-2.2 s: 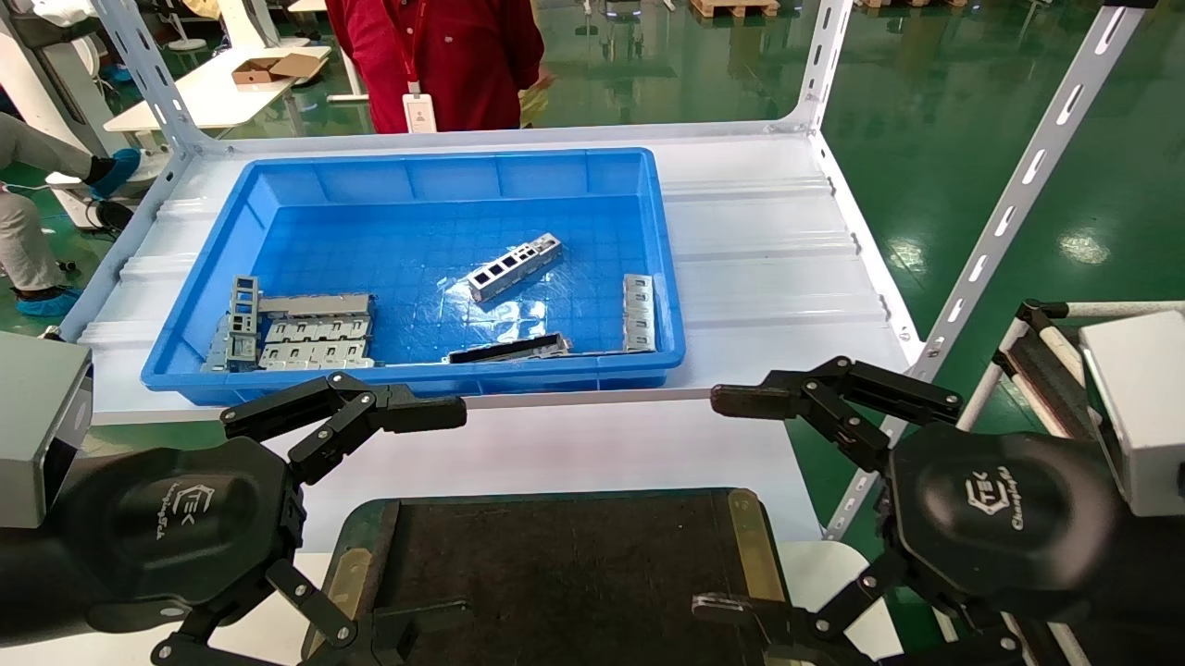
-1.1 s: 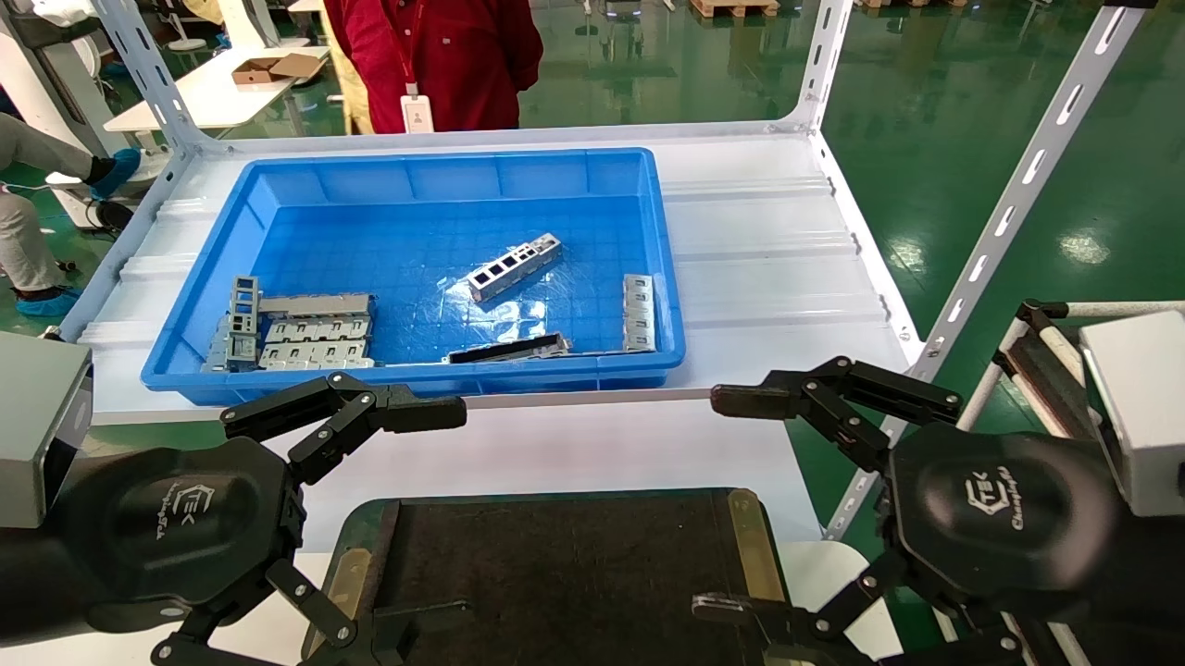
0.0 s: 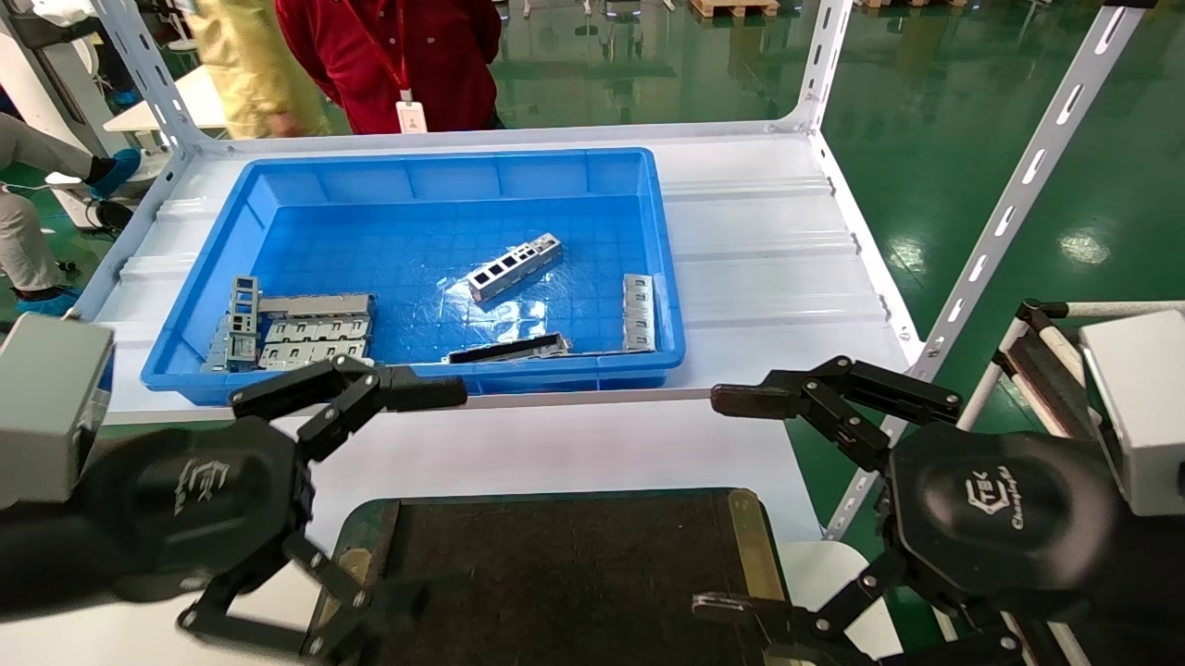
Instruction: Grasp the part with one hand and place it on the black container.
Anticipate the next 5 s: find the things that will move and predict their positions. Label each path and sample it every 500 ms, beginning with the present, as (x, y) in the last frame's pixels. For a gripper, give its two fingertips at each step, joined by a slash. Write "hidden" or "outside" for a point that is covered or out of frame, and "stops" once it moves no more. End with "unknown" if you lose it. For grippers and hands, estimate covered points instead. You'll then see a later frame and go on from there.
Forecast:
perforated metal bracket: (515, 268) (515, 268) (515, 268) (515, 268) (515, 268) (515, 268) (515, 268) (514, 266) (512, 241) (531, 195) (564, 246)
robot's left gripper: (455, 554)/(446, 406) (493, 433)/(463, 327) (515, 318)/(472, 249) (521, 257)/(471, 209) (516, 257)/(464, 217) (510, 277)/(459, 240) (512, 286)/(467, 255) (505, 284)/(479, 266) (499, 264)/(487, 256) (510, 205)/(499, 196) (531, 261)/(522, 249)
robot's right gripper: (711, 607)/(710, 396) (711, 607)/(710, 396) (711, 607)/(710, 396) (711, 607)/(710, 396) (711, 607)/(710, 396) (710, 607)/(710, 397) (700, 591)/(702, 405) (680, 549)/(683, 433) (670, 506)/(672, 469) (670, 492)/(670, 482) (670, 492)/(670, 482)

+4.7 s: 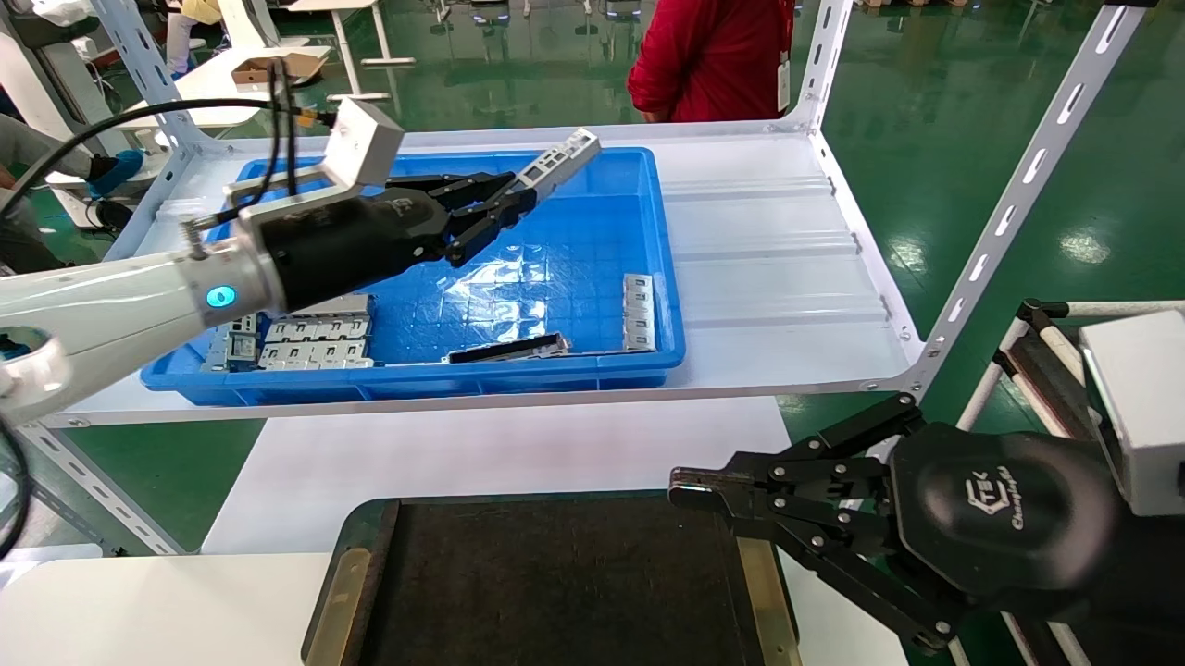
perforated metal bracket: (544, 178) (578, 292) (586, 503) (581, 604) (555, 555) (539, 541) (542, 548) (542, 553) (545, 559) stops
robot's left gripper: (519, 209)/(509, 198) (541, 331)/(534, 317) (555, 577)/(550, 559) (554, 630)/(545, 619) (544, 574)/(532, 572) (538, 566)/(526, 568) (540, 571)/(529, 574) (540, 575)/(528, 577) (544, 578)/(529, 581) (550, 569)/(519, 576) (529, 563)/(481, 573)
robot's right gripper: (670, 492)/(670, 482) (670, 492)/(670, 482) (670, 492)/(670, 482) (670, 492)/(670, 482) (670, 492)/(670, 482) (670, 492)/(670, 482) (670, 492)/(670, 482) (670, 492)/(670, 482) (670, 497)/(670, 477) (674, 527)/(676, 450) (694, 580)/(696, 412)

